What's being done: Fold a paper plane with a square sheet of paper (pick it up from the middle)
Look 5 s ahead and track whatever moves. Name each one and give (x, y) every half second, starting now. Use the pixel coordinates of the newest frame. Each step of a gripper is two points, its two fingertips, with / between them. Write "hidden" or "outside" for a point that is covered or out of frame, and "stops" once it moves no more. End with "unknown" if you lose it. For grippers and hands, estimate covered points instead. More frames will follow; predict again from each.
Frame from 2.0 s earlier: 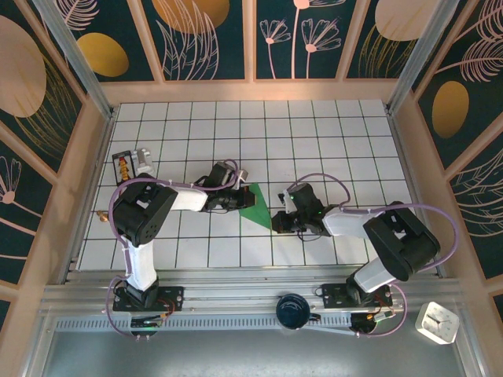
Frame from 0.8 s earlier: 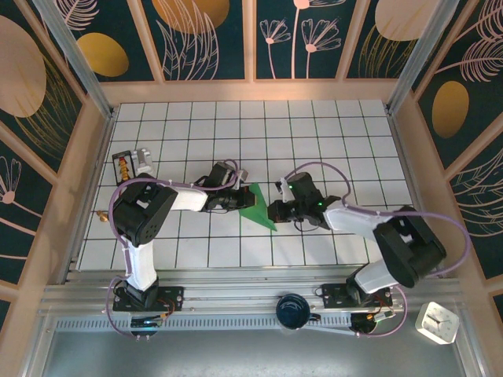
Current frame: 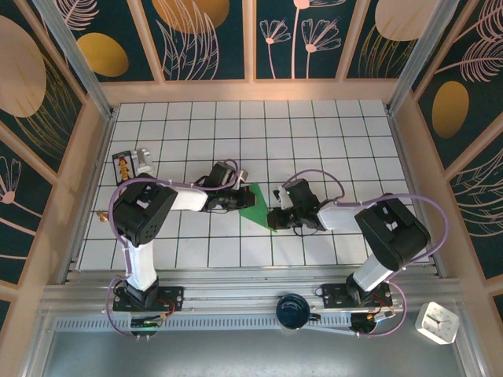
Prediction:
robot's left gripper: (256, 201)/(256, 201) (256, 201)/(256, 201) (256, 201)/(256, 201) (256, 201)/(256, 201) (255, 196)/(259, 195) (264, 215)/(264, 215) (267, 216)/(267, 216) (268, 217)/(268, 217) (267, 216)/(267, 216) (258, 207)/(258, 207) (248, 195)/(248, 195)
robot's right gripper: (267, 218)/(267, 218) (279, 229)/(279, 229) (268, 214)/(268, 214) (267, 221)/(267, 221) stops

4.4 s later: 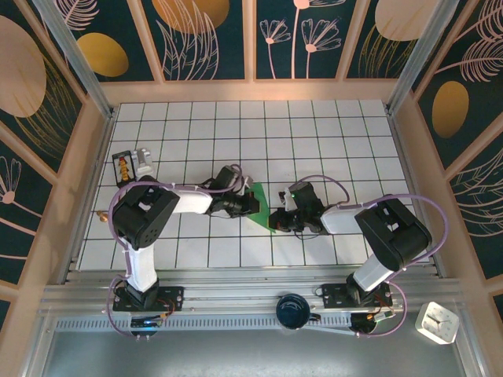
green folded paper: (255, 205) (255, 205) (255, 206) (255, 206) (255, 207) (255, 207) (266, 197) (299, 172) (307, 169) (286, 190) (280, 193)
robot's left gripper: (260, 209)/(260, 209) (250, 197)/(250, 197) (236, 180)/(236, 180) (237, 190)/(241, 188) (241, 197)/(246, 194) (241, 199)/(247, 196) (242, 199)/(247, 196) (226, 171)/(232, 167) (218, 171)/(224, 167) stops
robot's right gripper: (268, 221)/(268, 221) (268, 221)/(268, 221) (268, 221)/(268, 221) (270, 216)/(271, 216) (267, 204)/(273, 204) (261, 201)/(266, 201) (262, 202)/(262, 202) (299, 162)/(299, 162) (299, 174)/(299, 174) (270, 196)/(270, 196) (249, 197)/(254, 194)

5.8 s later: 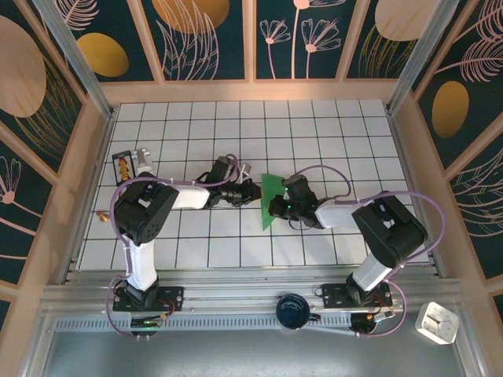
green folded paper: (272, 197) (265, 201) (266, 200) (265, 201) (263, 201) (263, 202) (259, 203) stops
robot's left gripper: (264, 194)/(264, 194) (243, 189)/(247, 187) (263, 204)/(263, 204) (259, 204)/(259, 204) (257, 205)/(257, 205) (257, 205)/(257, 205) (252, 202)/(260, 204) (252, 211)/(264, 218) (254, 208)/(263, 214) (254, 211)/(260, 214) (256, 212)/(258, 214)
robot's right gripper: (270, 204)/(270, 204) (265, 194)/(268, 195) (282, 193)/(288, 195) (279, 201)/(287, 203) (274, 198)/(281, 200) (275, 194)/(275, 195) (267, 199)/(267, 199) stops

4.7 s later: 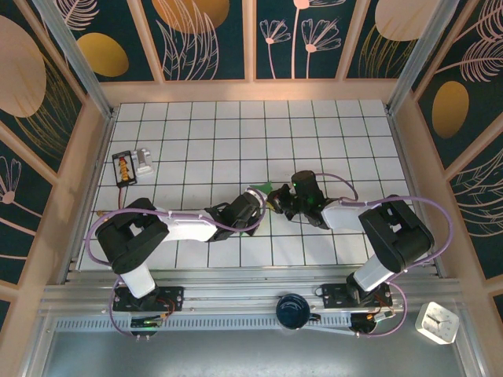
robot's left gripper: (255, 211)/(259, 214) (256, 213)/(258, 213) (254, 215)/(254, 215) (253, 214)/(253, 214) (257, 214)/(257, 214) (258, 217)/(258, 217) (260, 217)/(260, 217) (262, 216)/(262, 216) stops
robot's right gripper: (266, 196)/(266, 196) (266, 196)/(266, 196) (269, 193)/(271, 197) (285, 186)/(288, 189) (286, 186)/(289, 189) (285, 188)/(289, 191) (272, 190)/(273, 191) (259, 198)/(259, 199) (262, 199)/(262, 199) (260, 195)/(261, 195) (266, 199)/(267, 199)

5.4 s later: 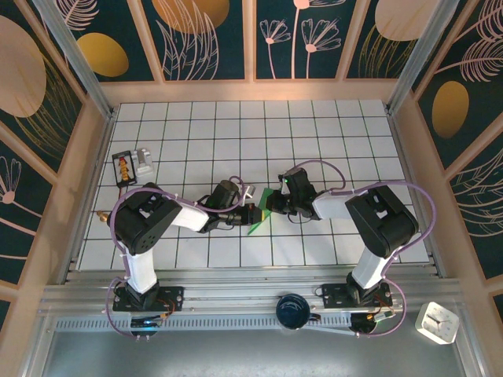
robot's left gripper: (264, 217)/(264, 217) (263, 216)/(266, 216) (250, 221)/(256, 221) (265, 221)/(265, 221) (264, 221)/(264, 221) (263, 225)/(263, 225) (260, 228)/(260, 228) (254, 234)/(254, 234) (258, 226)/(258, 226) stops

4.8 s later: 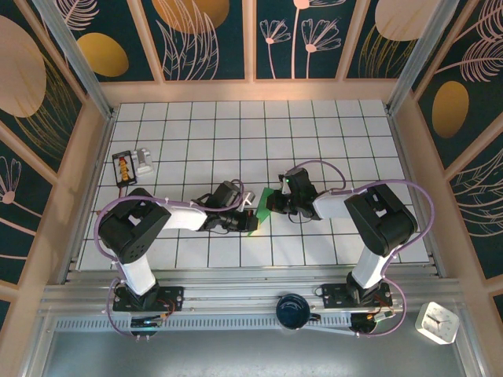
robot's left gripper: (259, 225)/(259, 225) (259, 226)/(259, 226) (259, 226)/(259, 226) (259, 226)/(259, 226) (259, 226)/(259, 226) (259, 226)/(259, 226) (259, 226)/(259, 226) (258, 227)/(258, 227) (262, 222)/(262, 222) (266, 218)/(266, 218) (266, 219)/(266, 219)
robot's right gripper: (267, 200)/(268, 200) (265, 200)/(268, 200) (262, 199)/(264, 199) (258, 212)/(259, 212) (257, 213)/(257, 213) (261, 212)/(261, 212) (269, 205)/(269, 205) (280, 193)/(280, 193) (276, 197)/(276, 197) (270, 202)/(270, 202) (270, 201)/(271, 201)

